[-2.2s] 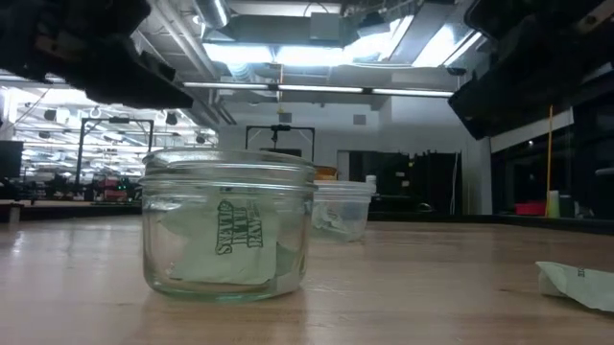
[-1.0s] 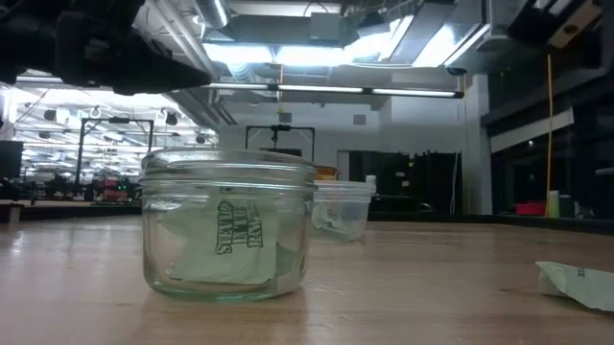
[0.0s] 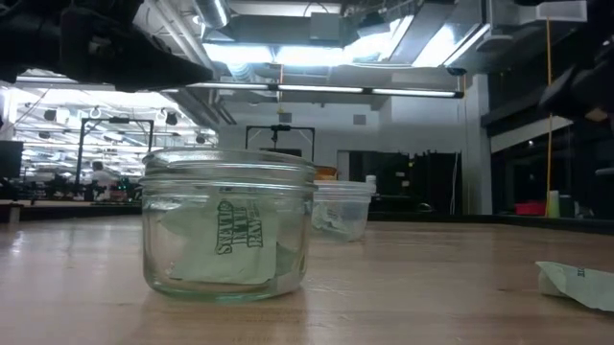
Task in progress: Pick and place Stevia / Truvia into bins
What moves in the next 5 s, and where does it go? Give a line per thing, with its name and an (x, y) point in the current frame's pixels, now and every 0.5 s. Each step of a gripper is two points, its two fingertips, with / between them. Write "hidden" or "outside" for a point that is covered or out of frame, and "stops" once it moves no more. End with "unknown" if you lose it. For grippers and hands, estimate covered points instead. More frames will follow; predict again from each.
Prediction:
green stevia packet: (583, 286) (583, 286) (573, 286) (566, 284) (544, 191) (508, 99) hidden hidden (317, 10) (289, 31) (261, 52)
robot's right gripper: outside outside/(580, 287) outside/(578, 336) outside (568, 218)/(568, 218) (483, 53)/(483, 53) outside outside outside outside (247, 39)/(247, 39)

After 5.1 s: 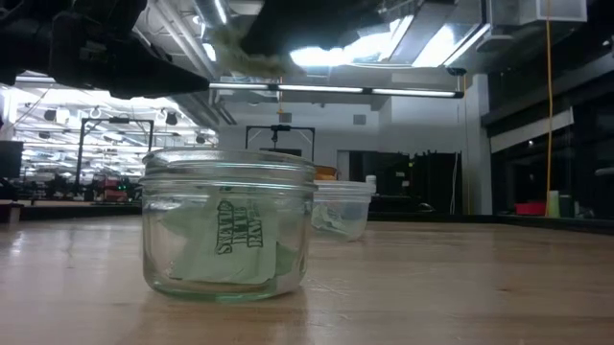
green stevia packet: (255, 57) (244, 143) (233, 214) (228, 219) (222, 224) (217, 229) stops
robot's left gripper: (208, 84)/(207, 84) (208, 84)/(207, 84) (208, 84)/(207, 84) (208, 84)/(207, 84) (208, 85)/(207, 85) (208, 86)/(207, 86) (203, 81)/(202, 81) (203, 84)/(202, 84) (221, 87)/(221, 86) (193, 84)/(193, 84) (177, 77)/(177, 77)
robot's right gripper: (248, 63)/(248, 63) (238, 150)/(238, 150) (225, 210)/(225, 210) (222, 208)/(223, 210) (217, 114)/(218, 131) outside (294, 64)/(294, 65) (366, 38)/(366, 38) (398, 88)/(398, 88) (413, 96)/(413, 96) (435, 80)/(435, 80)

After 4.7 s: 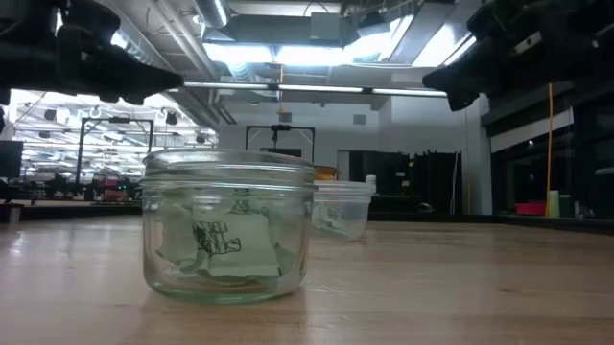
robot's left gripper: (182, 81)/(182, 81) (174, 78)/(174, 78) (170, 91)/(170, 91) stops
robot's right gripper: (425, 80)/(425, 80) (437, 80)/(437, 80) (441, 83)/(441, 83) (447, 82)/(447, 82) (464, 87)/(463, 87) (462, 92)/(461, 93) (462, 92)/(461, 92) (488, 85)/(486, 87) (513, 84)/(511, 86) stops

